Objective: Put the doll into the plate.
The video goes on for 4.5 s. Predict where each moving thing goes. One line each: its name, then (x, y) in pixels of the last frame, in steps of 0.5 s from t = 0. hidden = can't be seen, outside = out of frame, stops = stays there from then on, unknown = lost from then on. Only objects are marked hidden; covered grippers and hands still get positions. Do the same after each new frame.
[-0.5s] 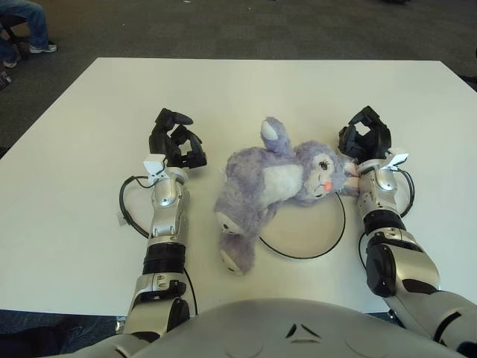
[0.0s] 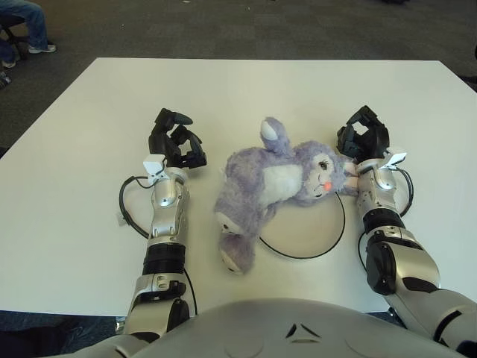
purple plush bunny doll: (271, 185) (271, 186) (271, 186) (270, 187) (268, 187) (267, 187) (264, 188) stops

